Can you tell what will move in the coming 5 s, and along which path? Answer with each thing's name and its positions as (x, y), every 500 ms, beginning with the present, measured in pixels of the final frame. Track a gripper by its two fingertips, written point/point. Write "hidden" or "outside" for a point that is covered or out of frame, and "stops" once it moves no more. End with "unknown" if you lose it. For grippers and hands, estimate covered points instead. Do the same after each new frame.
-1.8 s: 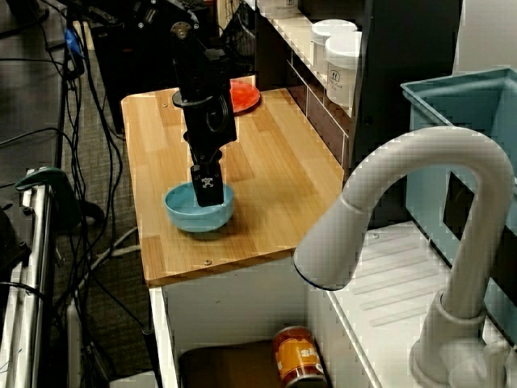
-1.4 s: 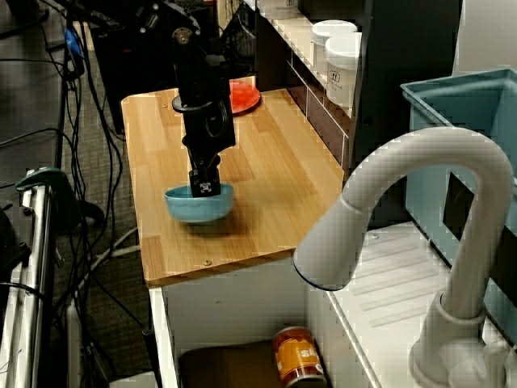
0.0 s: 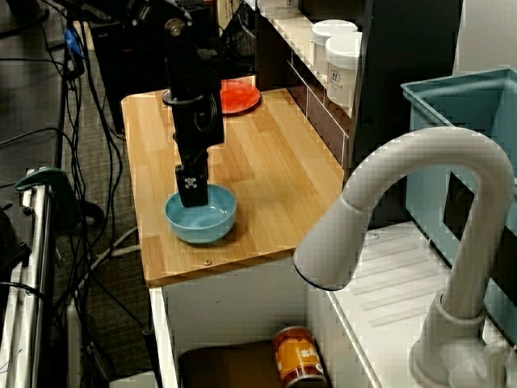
light blue bowl: (200, 213) (200, 214) (199, 215) (197, 196) (190, 168) (183, 140) (194, 131) (218, 136) (240, 143) (234, 179) (232, 196)
black robot gripper: (195, 205)/(194, 188) (197, 218)/(197, 201) (199, 203)/(199, 196) (196, 185)/(196, 179) (188, 161)/(188, 155) (180, 136)/(180, 131) (189, 127)/(189, 122) (215, 132)/(215, 127) (237, 137)/(236, 132) (232, 170)/(232, 164) (231, 186)/(230, 179)

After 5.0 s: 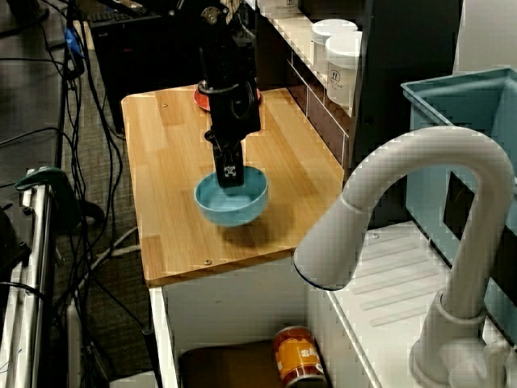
light blue bowl: (232, 196) (236, 210) (235, 214) (235, 216) (235, 216) (232, 204) (227, 178) (218, 151) (212, 140) stops
black robot gripper: (231, 186)/(230, 179) (234, 194)/(233, 186) (239, 193)/(236, 180) (239, 205)/(236, 188) (238, 211)/(236, 199) (232, 204)/(231, 196) (225, 172)/(225, 165) (214, 145)/(214, 140) (210, 134)/(209, 128) (207, 126)/(205, 116) (201, 121)/(199, 112)

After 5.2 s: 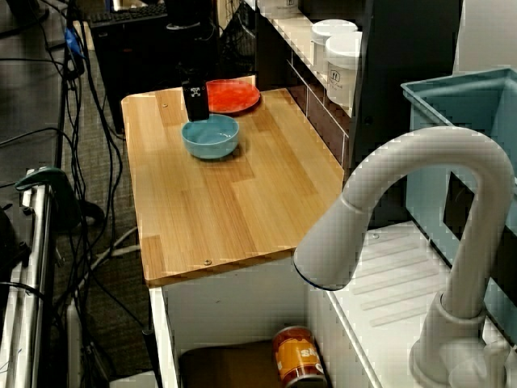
light blue bowl: (210, 137) (210, 137) (210, 137) (206, 139) (188, 146) (183, 149) (183, 149) (183, 149) (183, 151) (182, 166) (181, 188)
black robot gripper: (199, 120)/(197, 110) (232, 111)/(229, 102) (264, 116)/(261, 107) (248, 141)/(245, 130) (223, 144)/(221, 133) (199, 141)/(197, 130) (184, 137)/(184, 125) (179, 136)/(180, 124) (181, 149)/(182, 137) (183, 169)/(185, 156) (187, 191)/(190, 175)

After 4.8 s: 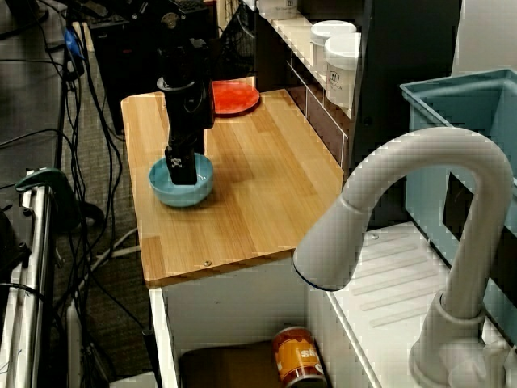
light blue bowl: (181, 180) (181, 198) (176, 217) (176, 217) (176, 217) (176, 217) (176, 217) (176, 217) (205, 211) (235, 203) (242, 201)
black robot gripper: (184, 184)/(187, 170) (190, 202)/(193, 185) (190, 223)/(193, 205) (182, 201)/(187, 176) (169, 199)/(177, 171) (166, 201)/(173, 184) (167, 215)/(173, 207) (181, 226)/(184, 220) (221, 220)/(224, 214) (253, 211)/(255, 205) (250, 209)/(251, 203)

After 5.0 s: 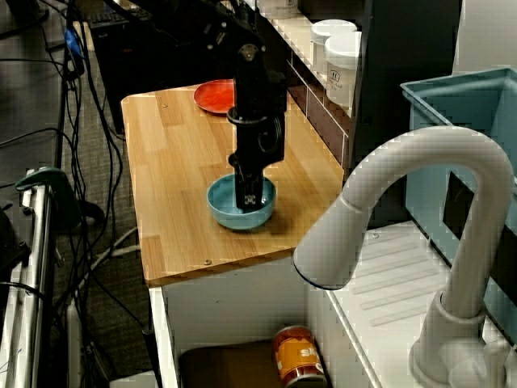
light blue bowl: (242, 201) (241, 193) (223, 168) (207, 144) (197, 131) (186, 122) stops
black robot gripper: (250, 209)/(251, 203) (240, 201)/(240, 194) (221, 175)/(221, 169) (207, 150)/(207, 144) (193, 135)/(193, 130) (178, 125)/(178, 120) (177, 116)/(177, 111) (182, 89)/(182, 84) (177, 74)/(176, 70) (178, 89)/(178, 85) (183, 103)/(182, 99)

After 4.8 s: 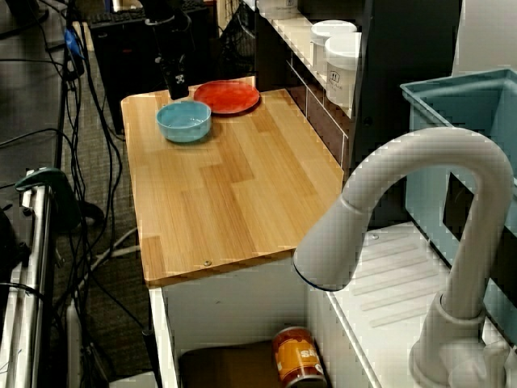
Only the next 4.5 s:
light blue bowl: (184, 121) (186, 128) (188, 135) (190, 151) (191, 168) (193, 189) (193, 203) stops
black robot gripper: (179, 98)/(179, 94) (187, 111)/(187, 107) (195, 124)/(195, 120) (197, 139)/(197, 134) (198, 156)/(199, 151) (199, 176)/(200, 170) (195, 181)/(197, 175) (185, 165)/(187, 159) (174, 161)/(177, 156) (174, 185)/(177, 179)

